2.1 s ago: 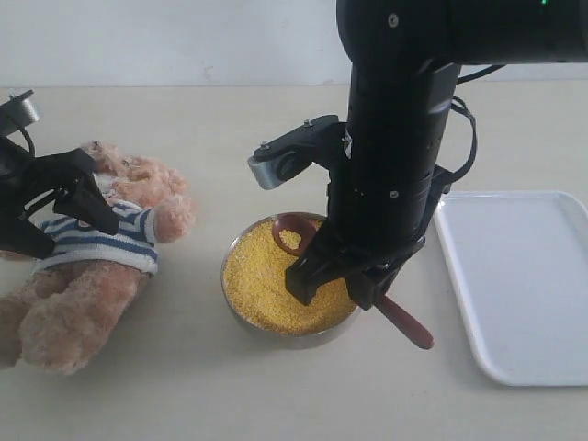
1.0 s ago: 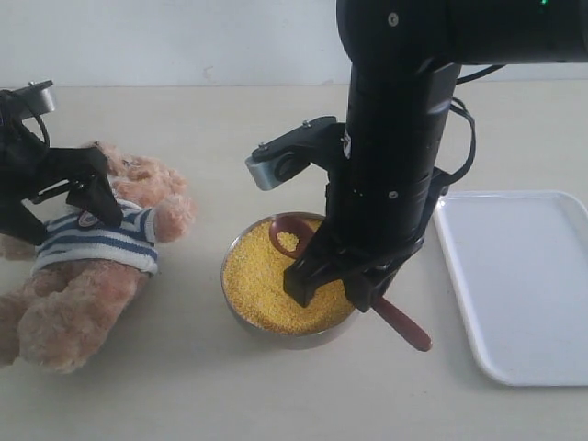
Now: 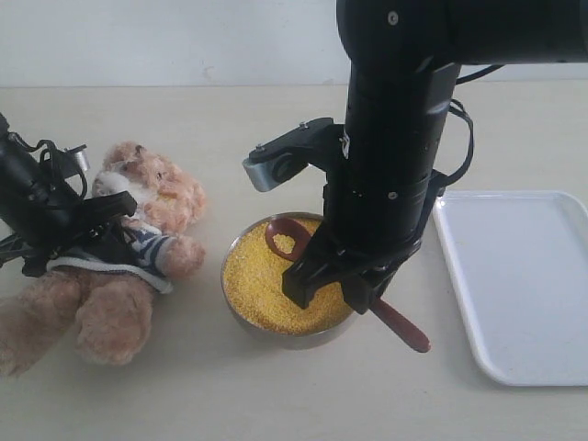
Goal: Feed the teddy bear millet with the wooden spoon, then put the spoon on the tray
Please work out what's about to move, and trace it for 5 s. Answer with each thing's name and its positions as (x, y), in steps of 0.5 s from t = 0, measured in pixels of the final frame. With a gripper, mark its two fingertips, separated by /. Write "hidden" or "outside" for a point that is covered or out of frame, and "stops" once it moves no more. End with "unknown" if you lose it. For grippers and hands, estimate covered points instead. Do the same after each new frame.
teddy bear in striped sweater: (107, 255) (87, 287) (87, 298) (93, 294) (101, 285) (105, 282) (112, 276) (114, 271) (114, 270) stops
dark wooden spoon: (343, 281) (347, 265) (331, 241) (302, 246) (243, 228) (206, 213) (219, 198) (228, 192) (212, 169) (211, 155) (215, 150)
robot's left gripper: (91, 295)/(134, 281) (62, 308)/(104, 300) (53, 309)/(90, 305) (71, 306)/(107, 304) (78, 291)/(114, 287) (87, 289)/(123, 284) (96, 286)/(131, 280) (97, 279)/(131, 273) (97, 279)/(131, 273) (98, 279)/(132, 272) (102, 278)/(135, 271)
robot's right gripper: (354, 309)/(362, 301) (363, 298)/(371, 290) (341, 263)/(349, 255) (319, 289)/(327, 279) (265, 248)/(273, 239) (220, 239)/(229, 231) (244, 225)/(252, 216) (252, 218)/(259, 210) (230, 193)/(238, 185) (242, 176)/(249, 167) (241, 179)/(248, 169)

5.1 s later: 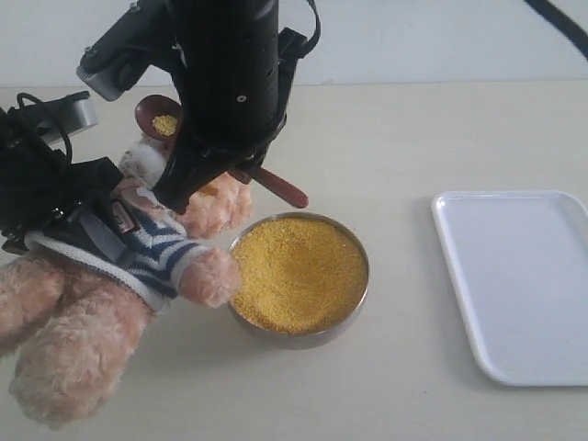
teddy bear in striped sweater: (118, 266) (119, 266) (119, 265) (120, 265) (120, 265) (117, 266) (105, 267) (104, 271) (102, 275) (100, 280) (98, 294)
dark wooden spoon: (216, 150) (228, 155) (224, 152) (220, 149) (231, 159) (231, 158) (229, 146) (229, 147) (232, 151) (237, 157) (254, 152)
robot's left gripper: (103, 277)/(136, 270) (104, 276)/(137, 269) (105, 276)/(137, 269) (106, 276)/(139, 268) (106, 276)/(139, 268) (102, 276)/(135, 270) (89, 272)/(122, 267) (88, 275)/(121, 271) (88, 276)/(121, 272) (83, 286)/(116, 282) (80, 301)/(113, 297)
robot's right gripper: (242, 176)/(249, 167) (255, 180)/(260, 170) (246, 175)/(252, 164) (249, 169)/(254, 158) (260, 178)/(264, 167) (261, 177)/(265, 167) (259, 170)/(264, 159) (257, 168)/(262, 157) (266, 184)/(271, 173) (265, 180)/(271, 170) (282, 178)/(287, 167)

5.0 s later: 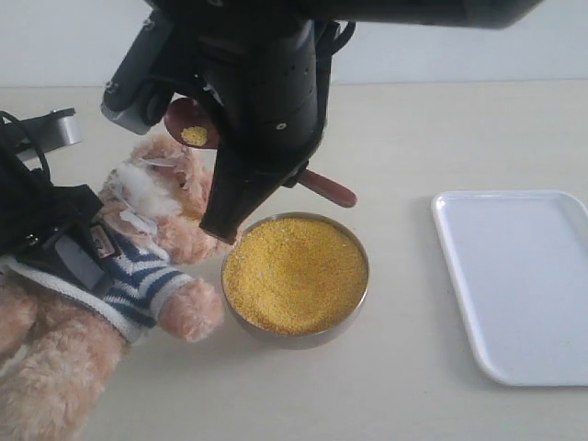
teddy bear in striped sweater: (98, 294) (107, 300) stops
dark wooden spoon: (254, 152) (267, 158) (255, 180) (248, 184) (246, 176) (243, 170) (243, 171) (242, 172) (244, 171) stops
robot's left gripper: (80, 301)/(113, 297) (89, 310)/(122, 309) stops
robot's right gripper: (282, 178)/(287, 167) (294, 185)/(300, 174) (285, 200)/(292, 190) (271, 214)/(277, 204) (274, 197)/(279, 186) (266, 192)/(270, 181) (275, 189)/(279, 177) (272, 185)/(276, 173) (273, 198)/(275, 186) (280, 194)/(284, 182) (280, 192)/(285, 180)

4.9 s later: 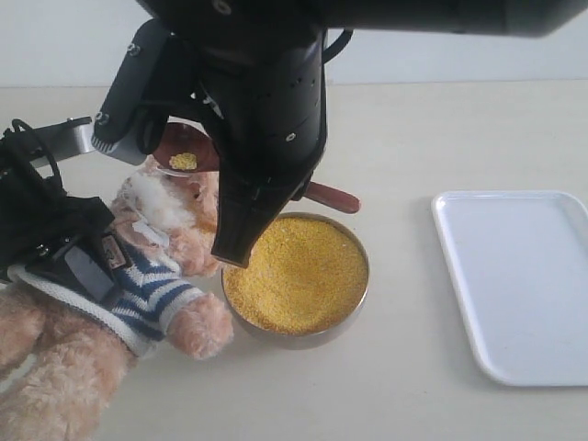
teddy bear in striped sweater: (107, 300) (101, 313) (95, 325) stops
dark wooden spoon: (248, 170) (247, 174) (243, 185) (242, 175) (241, 166) (242, 193) (232, 196) (237, 199) (241, 200) (237, 195) (230, 195)
robot's left gripper: (89, 310)/(122, 309) (82, 321)/(116, 320) (71, 344)/(105, 344) (69, 338)/(103, 339) stops
robot's right gripper: (280, 192)/(284, 180) (279, 195)/(283, 183) (273, 207)/(278, 195) (268, 200)/(274, 188) (274, 198)/(280, 186) (272, 220)/(278, 208) (263, 220)/(269, 209) (279, 232)/(283, 220) (273, 214)/(276, 202) (272, 209)/(275, 196) (263, 200)/(265, 187)

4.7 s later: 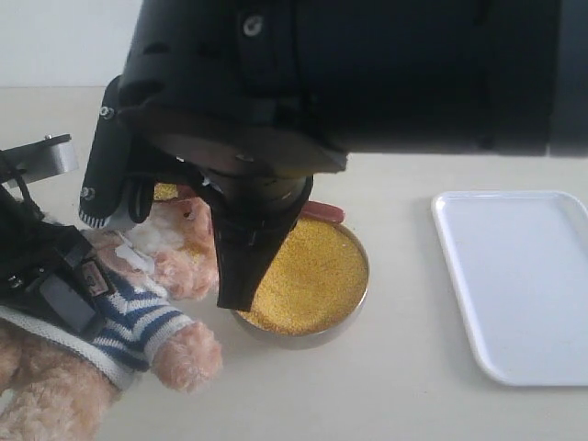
teddy bear in striped sweater: (94, 323) (94, 323) (96, 322) (97, 322) (97, 322) (97, 322) (96, 323) (90, 331) (86, 345) (86, 345) (89, 333)
dark wooden spoon: (232, 195) (229, 196) hidden hidden hidden hidden (251, 189) (254, 190) (244, 160) (318, 107) (366, 111)
robot's left gripper: (70, 338)/(103, 339) (70, 338)/(103, 339) (72, 338)/(106, 338) (74, 337)/(107, 337) (74, 337)/(107, 337) (74, 337)/(107, 337) (74, 337)/(107, 337) (65, 345)/(97, 346) (56, 367)/(87, 370) (56, 367)/(87, 370) (59, 354)/(91, 357)
robot's right gripper: (265, 210)/(267, 197) (264, 206)/(265, 193) (257, 189)/(257, 176) (255, 178)/(255, 165) (265, 185)/(265, 172) (268, 185)/(269, 171) (275, 178)/(277, 164) (277, 182)/(278, 168) (277, 174)/(279, 160) (347, 142)/(356, 131) (384, 149)/(395, 141)

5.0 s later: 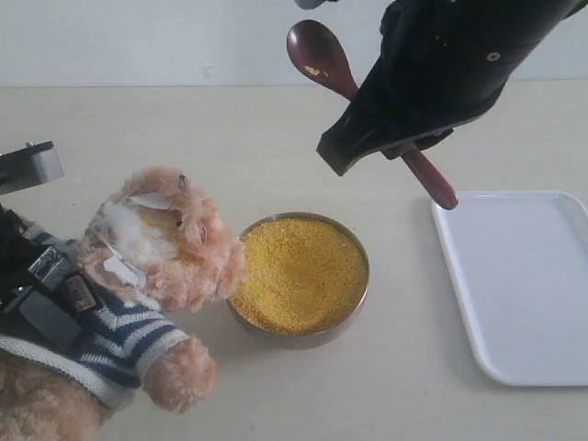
teddy bear in striped sweater: (89, 333) (88, 332) (88, 332) (86, 333) (85, 333) (85, 333) (85, 333) (85, 333) (83, 319) (80, 306) (67, 312)
dark wooden spoon: (366, 111) (394, 125) (455, 119) (445, 214) (395, 298) (365, 292) (359, 297) (379, 266) (358, 285) (357, 300) (347, 311)
robot's left gripper: (59, 354)/(91, 357) (58, 351)/(90, 354) (57, 352)/(89, 354) (56, 352)/(88, 355) (55, 352)/(87, 355) (55, 352)/(87, 355) (55, 352)/(87, 355) (55, 352)/(87, 355) (52, 336)/(83, 340) (50, 319)/(82, 323) (29, 323)/(63, 327)
robot's right gripper: (384, 149)/(395, 141) (408, 161)/(419, 154) (464, 152)/(476, 147) (453, 242)/(464, 239) (396, 325)/(406, 320) (373, 319)/(383, 313) (373, 323)/(382, 314) (394, 290)/(401, 281) (377, 308)/(383, 299) (373, 323)/(380, 314) (365, 337)/(372, 326)

